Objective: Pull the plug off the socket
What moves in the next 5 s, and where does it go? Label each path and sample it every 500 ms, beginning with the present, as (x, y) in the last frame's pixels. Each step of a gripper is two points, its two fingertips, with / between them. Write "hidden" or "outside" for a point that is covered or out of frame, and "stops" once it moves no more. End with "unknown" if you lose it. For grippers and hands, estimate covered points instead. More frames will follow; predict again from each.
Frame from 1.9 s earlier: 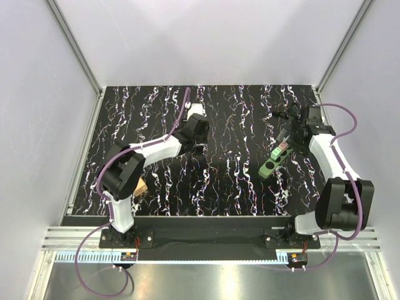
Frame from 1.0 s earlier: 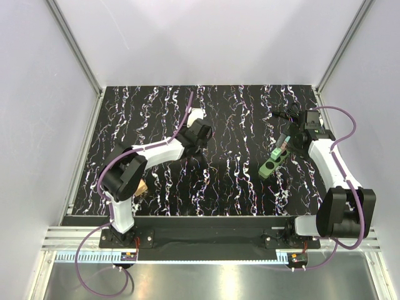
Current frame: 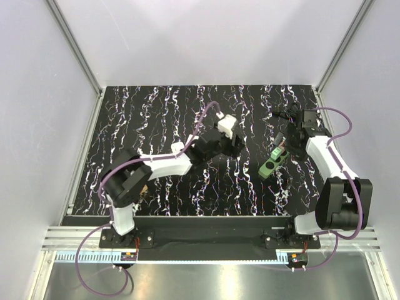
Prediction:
robot's left gripper: (232, 137)/(244, 145) (259, 144)/(270, 156) (269, 146)/(280, 158) (271, 148)/(282, 158) (273, 149)/(282, 158) (276, 151)/(280, 155) (276, 151)/(280, 155) (275, 152)/(279, 156) (273, 154)/(277, 159) (272, 156)/(275, 161) (271, 157)/(275, 161)
robot's right gripper: (276, 146)/(294, 157) (281, 139)/(295, 152) (280, 138)/(294, 152) (279, 140)/(292, 153) (279, 142)/(291, 155) (279, 142)/(291, 155) (281, 144)/(289, 153) (281, 145)/(289, 153) (280, 147)/(290, 155) (281, 151)/(289, 157) (280, 151)/(289, 157)

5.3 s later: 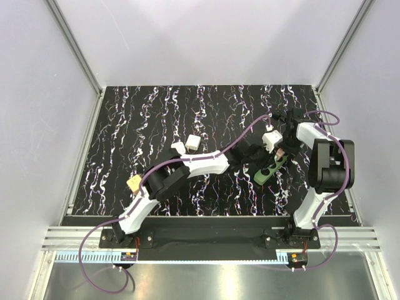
light green plug: (273, 159) (274, 159) (274, 159) hidden hidden hidden (206, 146) (206, 145) (206, 145) hidden (206, 144)
robot's left gripper: (272, 157)/(275, 161) (276, 156)/(280, 159) (272, 157)/(276, 161) (286, 136)/(290, 141) (250, 139)/(254, 143) (217, 125)/(222, 126) (208, 133)/(213, 134) (205, 141)/(209, 141) (199, 138)/(213, 140) (203, 138)/(217, 143) (230, 157)/(242, 168)
robot's right gripper: (280, 152)/(289, 158) (285, 152)/(293, 157) (282, 152)/(291, 157) (283, 152)/(292, 156) (283, 152)/(291, 157) (282, 149)/(294, 156) (280, 142)/(297, 152) (280, 140)/(297, 150) (278, 138)/(295, 149) (280, 139)/(297, 150) (267, 150)/(286, 158)

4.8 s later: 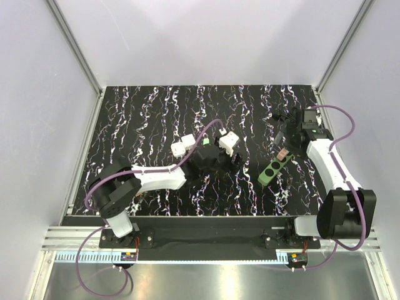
robot's left gripper: (232, 150)/(244, 161) (242, 175)/(255, 188) (259, 167)/(273, 184) (256, 165)/(269, 179) (261, 168)/(273, 182) (264, 171)/(272, 180) (264, 172)/(271, 180) (264, 171)/(272, 179) (265, 171)/(273, 179) (266, 170)/(273, 178) (268, 169)/(275, 176)
robot's right gripper: (276, 144)/(295, 155) (264, 146)/(284, 155) (282, 145)/(301, 157) (282, 143)/(300, 154) (279, 144)/(297, 156) (279, 148)/(292, 157) (279, 152)/(288, 159) (278, 153)/(288, 159) (278, 154)/(287, 159) (281, 152)/(287, 156) (283, 151)/(288, 154)

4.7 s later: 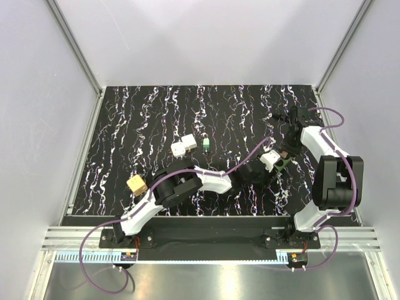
robot's left gripper: (267, 170)/(274, 177) (268, 169)/(276, 176) (265, 168)/(274, 177) (262, 161)/(270, 170) (279, 163)/(280, 164) (280, 166)/(280, 166) (281, 166)/(281, 166) (281, 162)/(281, 162) (268, 161)/(277, 167) (263, 160)/(272, 165) (271, 163)/(277, 166)

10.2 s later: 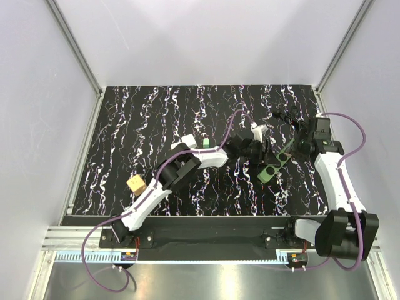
pink plug: (291, 153) (279, 151) (230, 150) (215, 150) (217, 150) (217, 151) hidden (217, 151) (217, 151) (217, 151) hidden
robot's left gripper: (270, 162)/(278, 163) (245, 159)/(258, 165) (199, 142)/(217, 145) (189, 141)/(207, 142) (191, 141)/(209, 143) (206, 141)/(223, 146) (262, 150)/(272, 161) (269, 162)/(278, 174) (277, 165)/(282, 171) (279, 166)/(281, 168) (272, 160)/(273, 161)
robot's right gripper: (286, 151)/(291, 154) (277, 149)/(282, 152) (231, 152)/(236, 153) (211, 151)/(215, 151) (208, 150)/(223, 153) (235, 138)/(254, 142) (277, 142)/(297, 151) (285, 145)/(298, 153) (281, 142)/(294, 150) (278, 141)/(292, 149) (277, 141)/(290, 148)

